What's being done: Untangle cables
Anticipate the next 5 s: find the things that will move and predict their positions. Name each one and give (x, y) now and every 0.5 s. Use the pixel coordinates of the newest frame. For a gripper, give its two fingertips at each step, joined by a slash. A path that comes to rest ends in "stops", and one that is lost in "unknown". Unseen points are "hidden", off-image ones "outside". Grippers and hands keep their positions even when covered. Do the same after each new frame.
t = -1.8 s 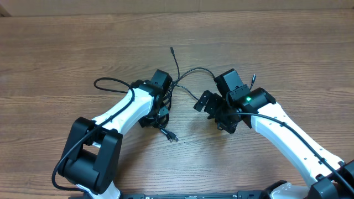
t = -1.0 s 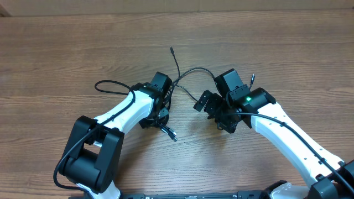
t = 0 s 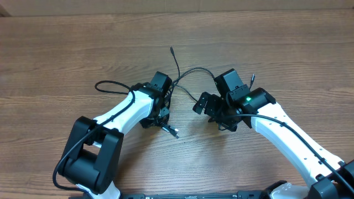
tangled black cables: (177, 97) (188, 92) (197, 87) (197, 84) (194, 83) (188, 86) (190, 83) (194, 78) (190, 77) (190, 81) (190, 86)
robot's left gripper: (154, 119)/(154, 119) (168, 99)/(168, 99) (181, 97)/(181, 97) (185, 85)/(186, 85) (179, 87)/(180, 87) (174, 88)/(174, 88) (176, 84)/(177, 84) (190, 78)/(190, 78) (179, 77)/(179, 77) (175, 78)/(175, 78) (184, 70)/(184, 70)
robot's right gripper: (195, 110)/(218, 122) (185, 105)/(207, 116) (185, 106)/(207, 117) (189, 108)/(211, 119) (186, 106)/(208, 118) (177, 95)/(195, 109) (178, 93)/(196, 108) (181, 99)/(201, 114) (182, 101)/(202, 116) (184, 87)/(199, 104) (182, 90)/(199, 107)

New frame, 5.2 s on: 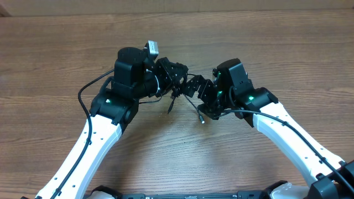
tangled black cables: (190, 88) (189, 87) (192, 88) (174, 98) (172, 96) (181, 89) (180, 88) (175, 90) (175, 90) (176, 89) (179, 85)
robot's left gripper: (187, 68)/(187, 68) (190, 58)/(190, 58) (182, 63)/(182, 63) (145, 105)/(146, 105) (155, 98)/(155, 98) (173, 74)/(173, 74) (149, 100)/(158, 93) (132, 105)/(147, 96) (137, 93)/(150, 87) (148, 95)/(153, 93) (154, 93)/(155, 93)
robot's right gripper: (180, 92)/(197, 108) (175, 99)/(194, 113) (187, 105)/(208, 120) (190, 107)/(213, 120) stops

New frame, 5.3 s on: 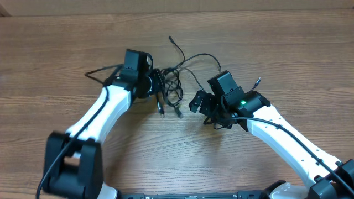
tangled black cables: (181, 82) (180, 82) (186, 79) (192, 72) (191, 68) (196, 71) (206, 75) (201, 75) (196, 93) (198, 96) (201, 96)
robot's left gripper: (162, 85)/(162, 85) (169, 76)/(169, 76) (183, 68)/(183, 68) (192, 61)/(192, 61) (195, 59)/(195, 59) (197, 48)/(197, 48) (181, 34)/(181, 34) (155, 32)/(155, 32) (138, 78)/(138, 78) (134, 88)/(149, 83) (164, 93)/(181, 98)
robot's right gripper: (192, 106)/(215, 118) (182, 100)/(204, 111) (180, 97)/(201, 108) (183, 94)/(204, 106) (182, 80)/(201, 94) (183, 78)/(201, 92) (217, 101)/(230, 111) (227, 109)/(227, 109) (228, 110)/(228, 110) (221, 103)/(221, 103) (201, 93)/(201, 93)

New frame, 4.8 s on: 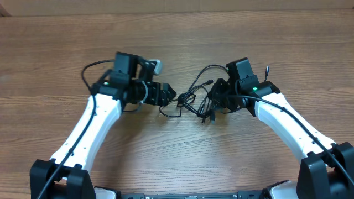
tangled black cables: (199, 97) (203, 93) (203, 89) (203, 89) (202, 90) (202, 90) (200, 93) (196, 96) (189, 93) (190, 93) (201, 100)
robot's left gripper: (159, 92)/(176, 95) (164, 93)/(180, 98) (175, 94)/(188, 104) (186, 88)/(195, 106) (194, 93)/(200, 108) (197, 98)/(199, 101) (198, 99)/(198, 100) (199, 99)/(199, 99) (181, 81)/(182, 82) (180, 76)/(181, 76) (193, 81)/(199, 90)
robot's right gripper: (209, 96)/(209, 96) (193, 84)/(193, 84) (198, 74)/(198, 74) (195, 75)/(195, 75) (193, 73)/(193, 73) (193, 74)/(193, 74) (193, 73)/(193, 73) (204, 79)/(204, 79) (206, 82)/(206, 82) (209, 89)/(209, 89) (218, 94)/(218, 94)

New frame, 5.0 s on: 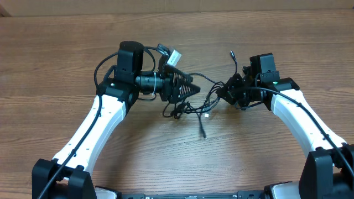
tangled black cables: (201, 100) (201, 101) (203, 108) (203, 108) (203, 108) (202, 108) (202, 109) (201, 109) (199, 106) (195, 103) (191, 103)
robot's left gripper: (193, 81)/(199, 90) (173, 98)/(187, 100) (157, 101)/(177, 103) (156, 102)/(176, 104) (149, 105)/(172, 105) (149, 105)/(172, 104) (149, 104)/(173, 103) (156, 105)/(177, 104) (171, 98)/(188, 98) (190, 93)/(190, 93) (186, 94)/(187, 94)
robot's right gripper: (218, 94)/(218, 94) (220, 93)/(220, 93) (225, 95)/(246, 109) (209, 97)/(228, 104) (191, 107)/(213, 108) (190, 118)/(202, 118) (195, 119)/(195, 119) (196, 113)/(196, 113) (195, 95)/(195, 95) (198, 91)/(198, 91) (199, 97)/(216, 99)

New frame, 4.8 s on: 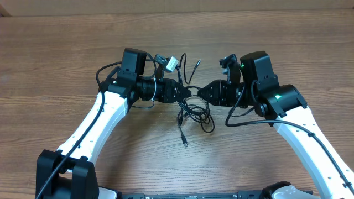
tangled black cables: (192, 102) (191, 104) (194, 106) (196, 107) (195, 111) (195, 111) (198, 107) (201, 103) (198, 107) stops
robot's left gripper: (190, 93)/(190, 93) (179, 94)/(179, 94) (187, 98)/(187, 98) (191, 97)/(191, 97) (192, 97)/(192, 97) (182, 100)/(191, 92) (181, 102)/(190, 98) (200, 102)/(204, 102) (193, 104)/(197, 104) (162, 104)/(174, 100) (152, 107)/(166, 99)
robot's right gripper: (200, 94)/(205, 94) (194, 104)/(210, 100) (191, 110)/(202, 101) (192, 111)/(200, 104) (193, 110)/(193, 110) (201, 104)/(201, 104) (206, 91)/(206, 91) (202, 88)/(202, 88) (203, 89)/(203, 89) (200, 97)/(219, 97) (185, 101)/(201, 100)

